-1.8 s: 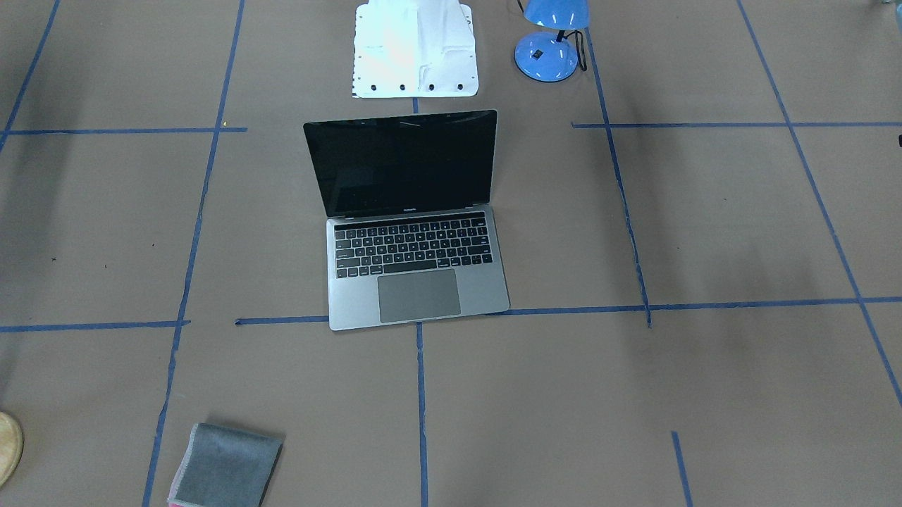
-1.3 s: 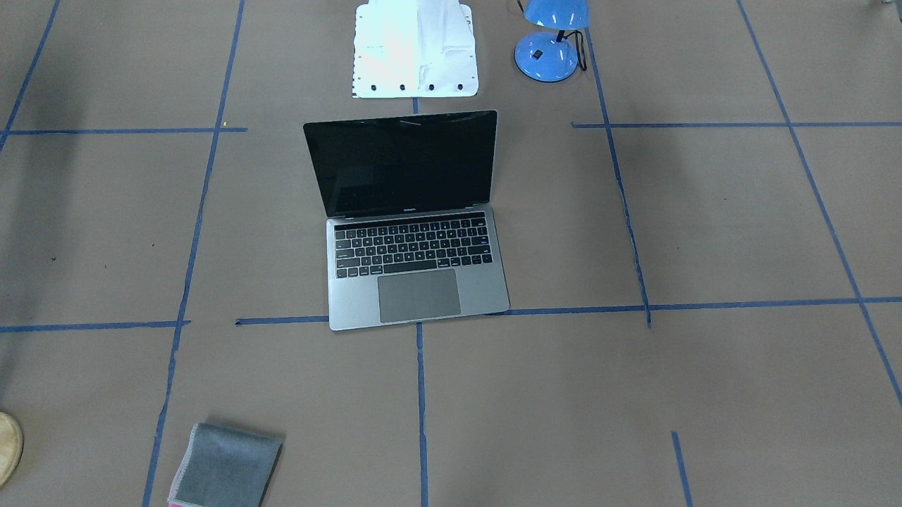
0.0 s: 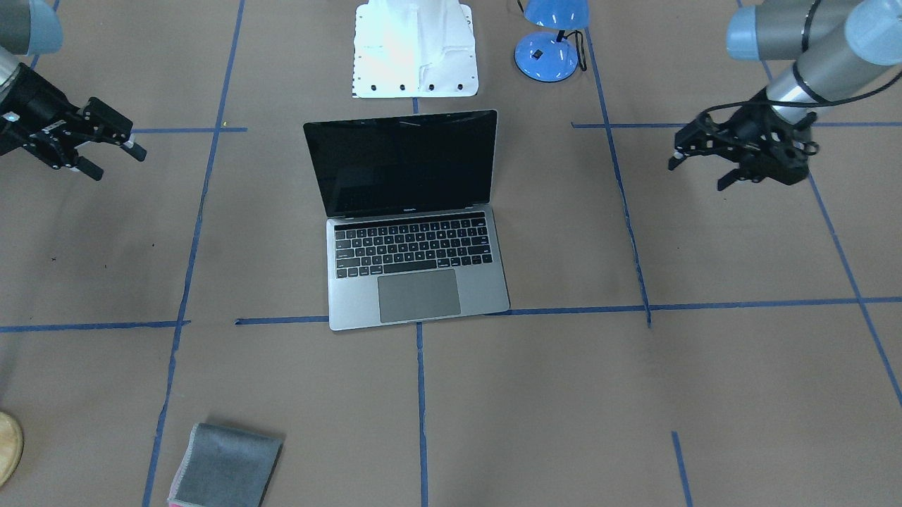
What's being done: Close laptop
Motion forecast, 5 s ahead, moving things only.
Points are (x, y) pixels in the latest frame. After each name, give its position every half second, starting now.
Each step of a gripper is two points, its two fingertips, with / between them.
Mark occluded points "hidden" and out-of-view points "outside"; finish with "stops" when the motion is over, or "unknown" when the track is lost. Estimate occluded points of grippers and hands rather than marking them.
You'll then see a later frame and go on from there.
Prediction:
silver laptop: (410, 218) (410, 218) (410, 218) (410, 218) (410, 218) (410, 219) (410, 221) (412, 234) (413, 247) (415, 258) (416, 265)
robot's left gripper: (654, 168)/(614, 148) (574, 131)/(539, 109) (532, 113)/(510, 98) (495, 98)/(494, 98) (486, 104)/(485, 103) (476, 114)/(475, 114) (478, 124)/(478, 124) (488, 136)/(488, 136) (490, 154)/(490, 154) (486, 176)/(486, 176) (485, 213)/(485, 213)
robot's right gripper: (178, 142)/(142, 162) (237, 102)/(207, 123) (270, 89)/(260, 97) (307, 94)/(307, 94) (328, 100)/(328, 100) (321, 117)/(321, 117) (320, 130)/(320, 130) (326, 143)/(326, 143) (332, 167)/(332, 167) (331, 207)/(331, 207) (326, 243)/(326, 243)

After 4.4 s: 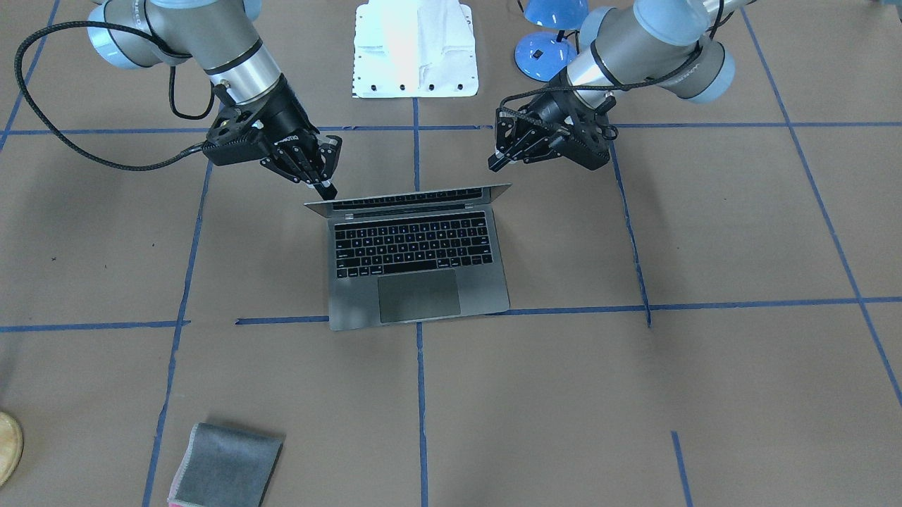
robot's left gripper: (487, 170)/(487, 169) (486, 202)/(485, 202) (490, 253)/(490, 253) (497, 283)/(497, 283) (528, 282)/(510, 281) (643, 285)/(598, 281) (807, 300)/(752, 289) outside/(884, 246) outside outside outside
robot's right gripper: (333, 197)/(333, 197) (326, 235)/(326, 235) (325, 263)/(325, 263) (321, 280)/(321, 280) (319, 286)/(298, 284) (245, 278)/(188, 274) (95, 276)/(24, 281) outside outside stops

